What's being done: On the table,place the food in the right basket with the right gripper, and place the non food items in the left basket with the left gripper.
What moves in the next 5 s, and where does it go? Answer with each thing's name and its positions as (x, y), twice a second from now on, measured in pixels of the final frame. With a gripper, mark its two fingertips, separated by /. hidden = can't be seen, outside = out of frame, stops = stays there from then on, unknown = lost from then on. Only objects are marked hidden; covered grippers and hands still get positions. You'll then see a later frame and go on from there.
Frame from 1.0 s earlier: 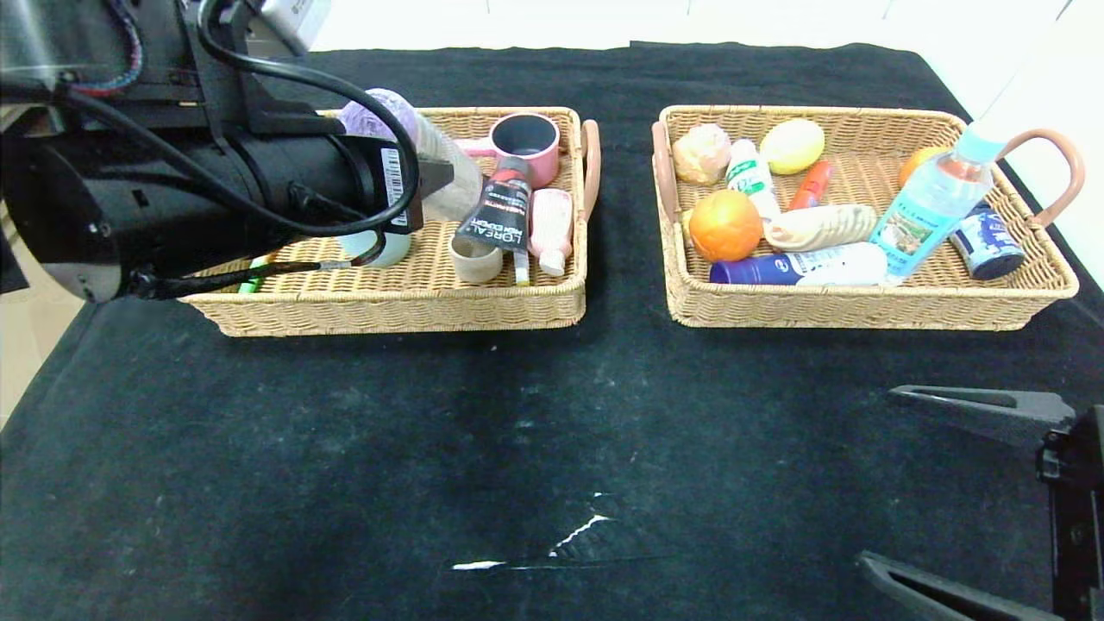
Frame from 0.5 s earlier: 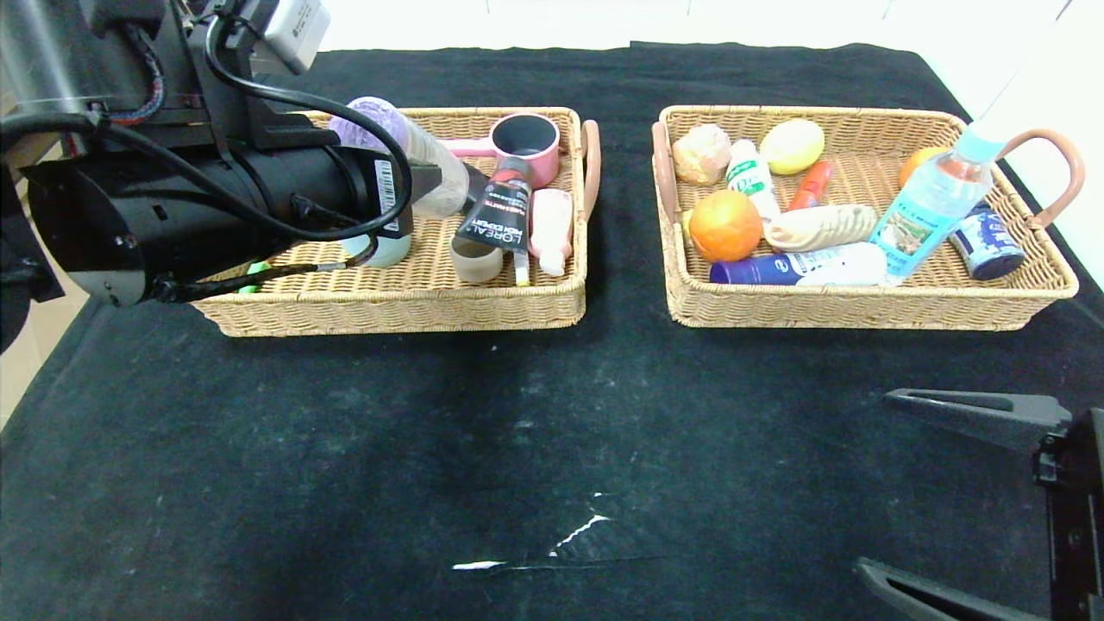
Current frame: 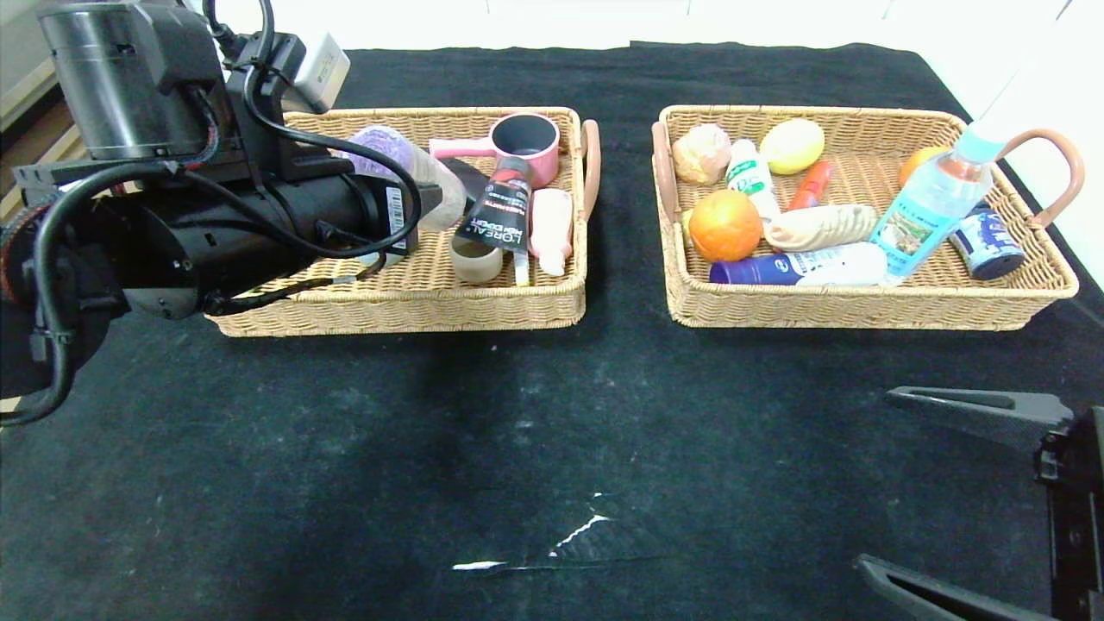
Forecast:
white and purple roll: (407, 178) (410, 208) (361, 266) stops
robot's left gripper: (381, 184)/(431, 192) (376, 194)/(449, 206) (365, 195)/(452, 211) (352, 206)/(450, 229) (320, 246)/(430, 290) (208, 337)/(318, 409) (65, 392)/(173, 478) outside/(2, 516) outside outside outside
robot's right gripper: (867, 555)/(894, 400) (869, 542)/(899, 392) (870, 541)/(900, 391) (869, 543)/(899, 393) (877, 519)/(912, 379) (900, 486)/(943, 360) (1025, 494)/(1073, 370) outside outside outside outside

